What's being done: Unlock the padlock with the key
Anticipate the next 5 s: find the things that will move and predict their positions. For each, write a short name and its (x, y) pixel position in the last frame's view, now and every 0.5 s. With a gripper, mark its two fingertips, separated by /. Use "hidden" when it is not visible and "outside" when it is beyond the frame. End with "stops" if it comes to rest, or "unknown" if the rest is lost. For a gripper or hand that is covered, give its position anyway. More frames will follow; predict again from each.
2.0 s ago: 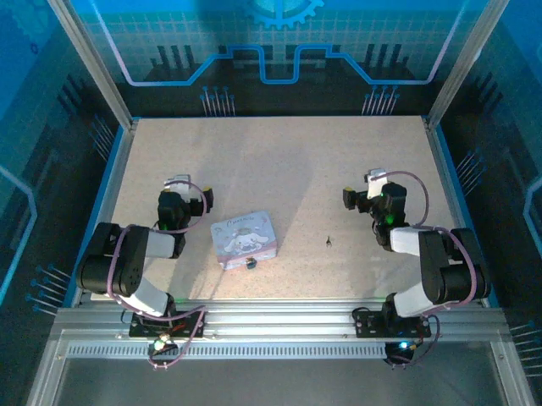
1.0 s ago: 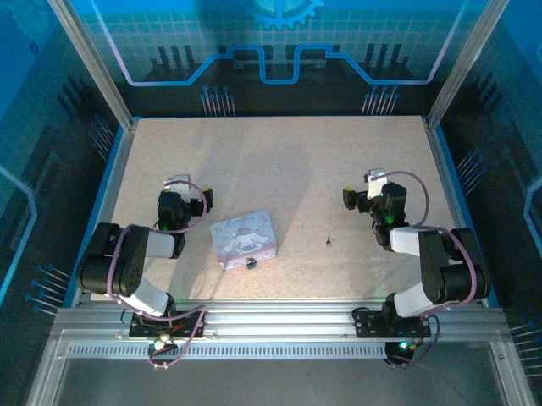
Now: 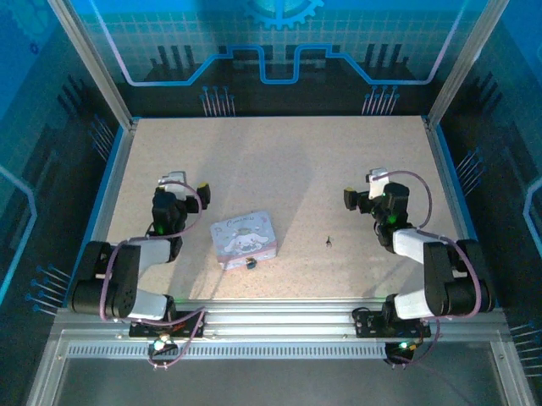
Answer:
robot's left gripper: (173, 184)/(202, 183) (167, 181)/(195, 175) (195, 202)/(219, 192) (222, 216)/(243, 204) (237, 219)/(257, 208) (238, 219)/(259, 208) (239, 219)/(259, 207) (239, 219)/(259, 208) (239, 219)/(259, 208) (243, 214)/(261, 201) (257, 211)/(270, 194)
robot's right gripper: (350, 189)/(378, 184) (352, 184)/(381, 183) (334, 208)/(359, 209) (327, 230)/(346, 233) (324, 240)/(338, 242) (324, 243)/(335, 244) (324, 243)/(332, 244) (327, 244)/(331, 244) (326, 241)/(327, 241) (326, 236)/(326, 236) (317, 221)/(317, 221)

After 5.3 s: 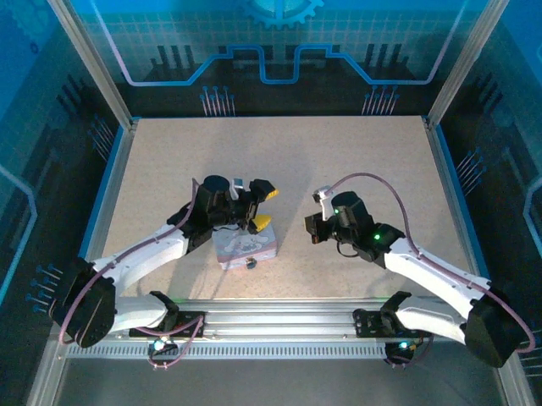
small metal key: hidden hidden hidden (271, 215) (271, 214) (272, 214) (273, 214) (274, 206) (278, 198) (281, 189) (285, 181)
robot's left gripper: (270, 216)/(278, 192) (275, 220)/(275, 194) (276, 220)/(274, 196) (274, 216)/(273, 203) (273, 215)/(272, 206) (273, 213)/(272, 209) (273, 209)/(273, 209) (273, 200)/(273, 200) (271, 177)/(272, 177) (281, 171)/(281, 171) (285, 172)/(285, 172)
robot's right gripper: (306, 219)/(306, 219) (283, 213)/(284, 212) (274, 212)/(274, 212) (273, 211)/(273, 210) (273, 209)/(273, 209) (273, 208)/(273, 208) (275, 208)/(275, 208) (287, 204)/(291, 202) (309, 200)/(315, 201) (303, 191)/(307, 191) (290, 184)/(292, 183)

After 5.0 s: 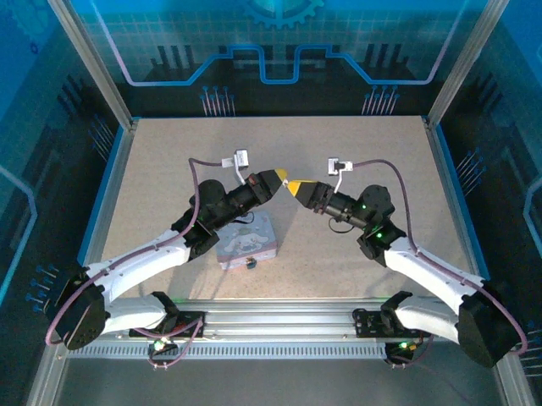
small metal key: (285, 181) (285, 180) (285, 180) (293, 190) (303, 204) (308, 211) (310, 212) (312, 214) (316, 218) (322, 222) (325, 223)
pastel cartoon tin box: (244, 240) (244, 240) (244, 240) (244, 240) (244, 240) (244, 240) (248, 236) (260, 224) (274, 212) (280, 211) (280, 211)
small padlock: (251, 263) (251, 263) (251, 263) (251, 263) (251, 263) (251, 263) (254, 260) (263, 248) (274, 236) (279, 234) (279, 234)
robot's left gripper: (285, 172)/(285, 172) (285, 172)/(285, 171) (284, 171)/(284, 171) (268, 181)/(280, 177) (229, 206)/(253, 196) (231, 224)/(257, 214) (237, 226)/(263, 218) (253, 213)/(279, 208) (272, 198)/(297, 201) (282, 193)/(306, 199) (299, 216)/(321, 223)
robot's right gripper: (290, 184)/(292, 183) (285, 184)/(286, 184) (286, 183)/(286, 183) (293, 193)/(293, 193) (306, 210)/(307, 210) (311, 214)/(311, 214) (311, 215)/(312, 215) (314, 217)/(314, 217) (317, 223)/(318, 223) (324, 227)/(324, 227) (327, 226)/(328, 226)

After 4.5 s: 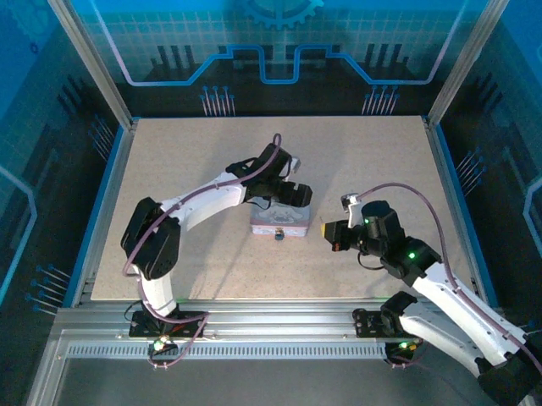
small metal key: (322, 222) (325, 223) (327, 224) (318, 225) (309, 225) (303, 225) (298, 225) (293, 224) stops
robot's left gripper: (282, 193)/(306, 199) (299, 216)/(321, 223) (299, 222)/(321, 229) (290, 229)/(313, 236) (263, 220)/(289, 226) (247, 233)/(271, 241) (253, 241)/(273, 245) (254, 236)/(272, 239) (257, 234)/(272, 235) (265, 237)/(279, 241) (266, 240)/(279, 244)
robot's right gripper: (324, 227)/(324, 227) (327, 227)/(328, 226) (329, 227)/(330, 227) (324, 227)/(325, 227) (315, 227)/(315, 227) (297, 227)/(298, 227) (293, 229)/(293, 229) stops

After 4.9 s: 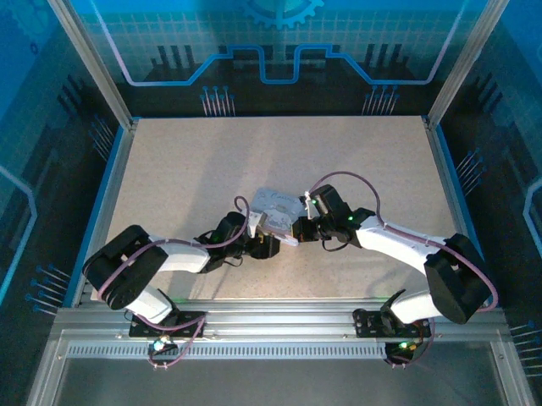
small metal key: (292, 224) (292, 224) (292, 224) (291, 223) (290, 223) (294, 228) (299, 236) (294, 245) (290, 246) (288, 245) (285, 244)
robot's left gripper: (266, 240)/(279, 244) (268, 242)/(279, 245) (269, 240)/(279, 242) (270, 239)/(279, 240) (273, 239)/(280, 238) (273, 238)/(279, 237) (275, 242)/(279, 240) stops
robot's right gripper: (294, 232)/(294, 232) (294, 232)/(294, 232) (294, 232)/(294, 232) (292, 231)/(293, 231) (292, 230)/(293, 230) (295, 225)/(296, 224) (302, 233)/(303, 232) (298, 249)/(298, 248) (296, 250)/(296, 250) (293, 251)/(293, 251) (290, 249)/(290, 249)

